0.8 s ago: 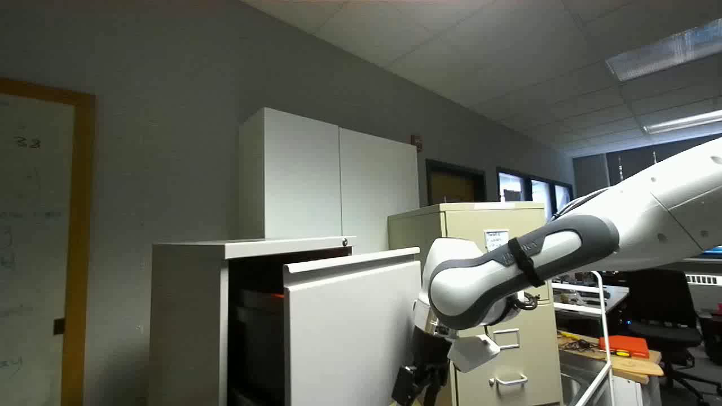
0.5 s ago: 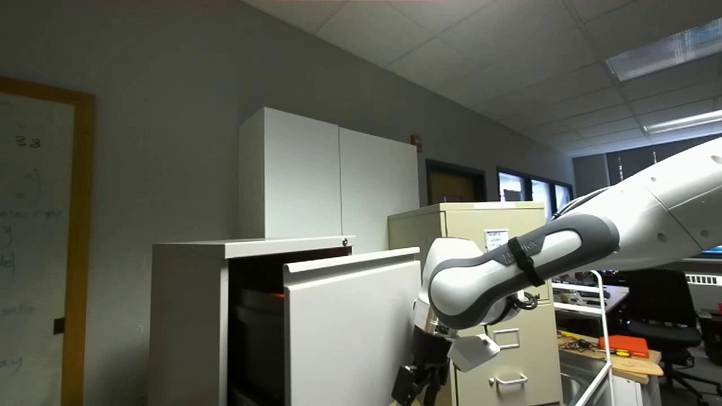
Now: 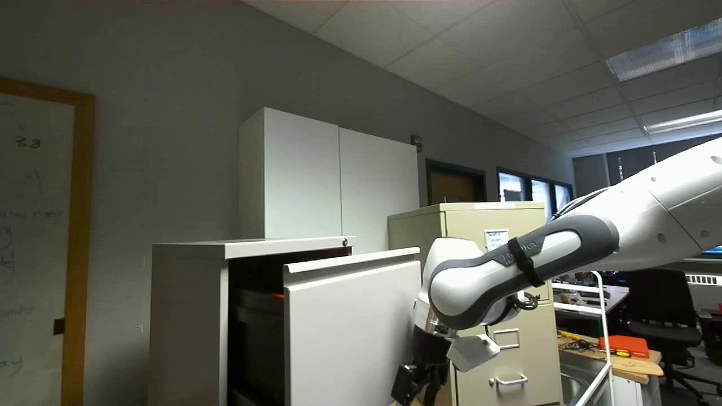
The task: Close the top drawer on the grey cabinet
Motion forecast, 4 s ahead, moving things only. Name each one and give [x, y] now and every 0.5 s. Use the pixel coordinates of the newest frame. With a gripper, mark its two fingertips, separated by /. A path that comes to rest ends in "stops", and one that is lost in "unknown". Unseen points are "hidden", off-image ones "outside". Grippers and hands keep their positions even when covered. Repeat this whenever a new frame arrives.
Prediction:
grey cabinet drawer: [329, 332] [329, 332] [329, 332] [329, 332] [328, 331] [320, 330] [311, 327] [302, 325] [297, 324]
gripper: outside [417, 371]/[389, 378] [417, 329]/[399, 329] [413, 281]/[412, 281] [400, 262]/[398, 261] [384, 262]/[382, 261] [353, 263]/[352, 262] [327, 263]/[326, 263] [319, 264]/[318, 263]

